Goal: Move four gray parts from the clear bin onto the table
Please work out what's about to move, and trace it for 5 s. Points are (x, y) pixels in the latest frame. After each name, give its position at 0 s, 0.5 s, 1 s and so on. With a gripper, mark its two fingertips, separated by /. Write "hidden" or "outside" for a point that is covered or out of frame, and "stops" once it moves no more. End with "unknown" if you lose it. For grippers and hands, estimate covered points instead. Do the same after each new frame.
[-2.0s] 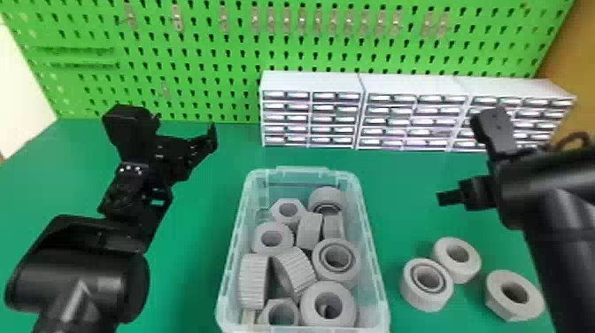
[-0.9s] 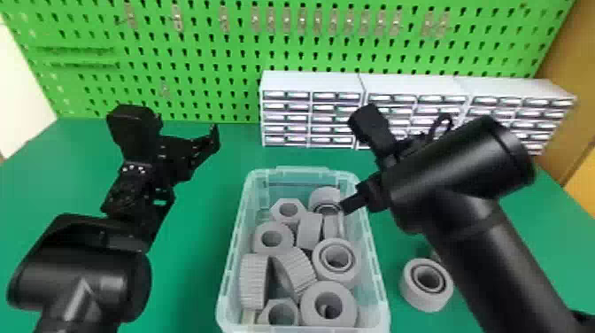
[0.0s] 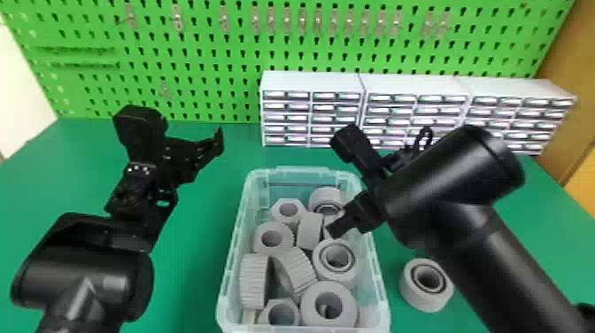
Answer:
robot's right gripper: (328, 229)/(350, 212) (333, 233)/(355, 214) (349, 245)/(371, 227) (353, 250)/(375, 231) (353, 249)/(375, 231) (353, 245)/(375, 227) (342, 246)/(364, 228) (337, 257)/(357, 239) (335, 251)/(354, 230) (336, 242)/(351, 219) (331, 249)/(343, 225)

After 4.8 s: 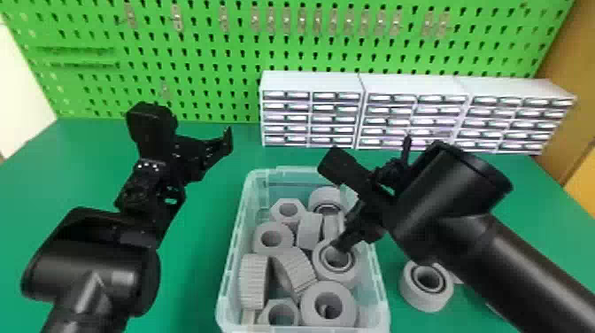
gray bearing: (336, 262) (336, 262) (336, 262) (336, 262) (336, 262) (333, 262) (331, 259) (333, 244) (348, 198) (399, 181) (455, 194)
robot's right gripper: (332, 244)/(345, 220) (332, 255)/(344, 231) (338, 257)/(350, 233) (344, 249)/(354, 225) (336, 256)/(345, 231) (333, 258)/(341, 237) (330, 252)/(333, 243) (332, 228)/(336, 219) (344, 186)/(349, 177) (403, 165)/(411, 157) (464, 183)/(474, 178)

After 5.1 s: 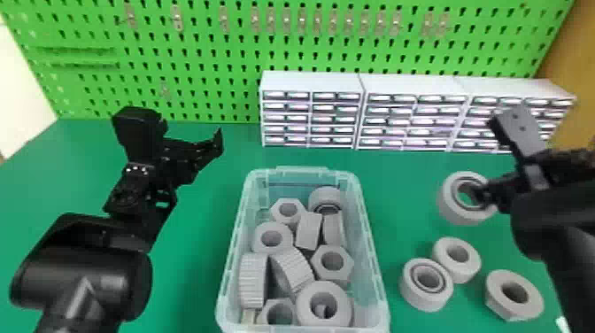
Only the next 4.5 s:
gray bearing: (466, 198) (518, 232) (533, 245) (531, 251) (526, 260) (520, 262) (514, 265) stops
robot's right gripper: (474, 188)/(485, 184) (530, 224)/(543, 222) (550, 236)/(564, 234) (544, 246)/(556, 245) (539, 256)/(551, 255) (530, 258)/(542, 257) (521, 259)/(548, 257) (515, 256)/(545, 252) (499, 202)/(530, 197) (498, 149)/(534, 145)

